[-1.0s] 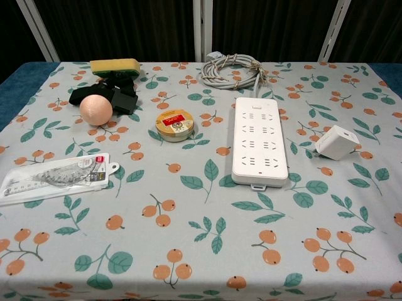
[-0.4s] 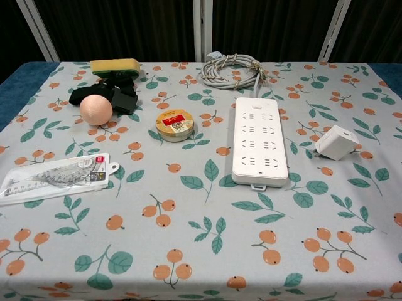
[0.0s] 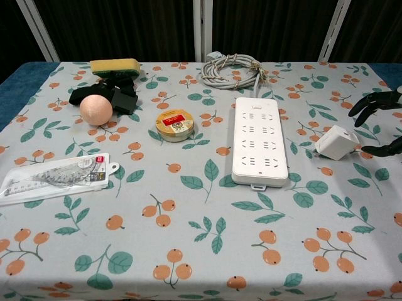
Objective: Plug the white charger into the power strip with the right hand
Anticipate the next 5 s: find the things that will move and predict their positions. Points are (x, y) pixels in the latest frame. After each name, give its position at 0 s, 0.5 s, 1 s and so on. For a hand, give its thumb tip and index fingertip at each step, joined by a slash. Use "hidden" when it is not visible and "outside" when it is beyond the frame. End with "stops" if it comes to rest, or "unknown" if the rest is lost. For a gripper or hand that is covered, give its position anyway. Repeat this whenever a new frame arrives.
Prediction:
white charger: (337, 143) (337, 143) (329, 130) (301, 89) (266, 110) (263, 113) (261, 113) (260, 117) (260, 119) (262, 123) (263, 121)
right robot hand: (362, 149)/(356, 125) (345, 149)/(345, 131) (334, 135)/(336, 119) (308, 92)/(310, 77) (271, 112)/(274, 96) (267, 114)/(271, 98) (265, 115)/(269, 99) (262, 120)/(266, 103) (263, 124)/(267, 106) (268, 123)/(270, 107) (284, 101)/(276, 97)

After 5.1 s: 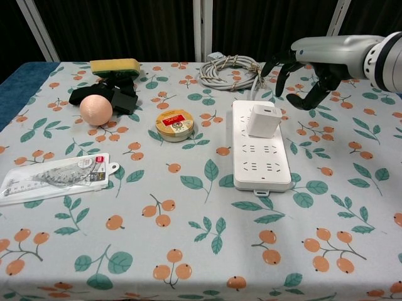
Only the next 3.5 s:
right robot hand: (288, 97)/(278, 95) (260, 68)/(271, 80) (234, 59)/(252, 72) (219, 69)/(238, 83) (210, 79)/(229, 93) (215, 70)/(237, 86) outside outside

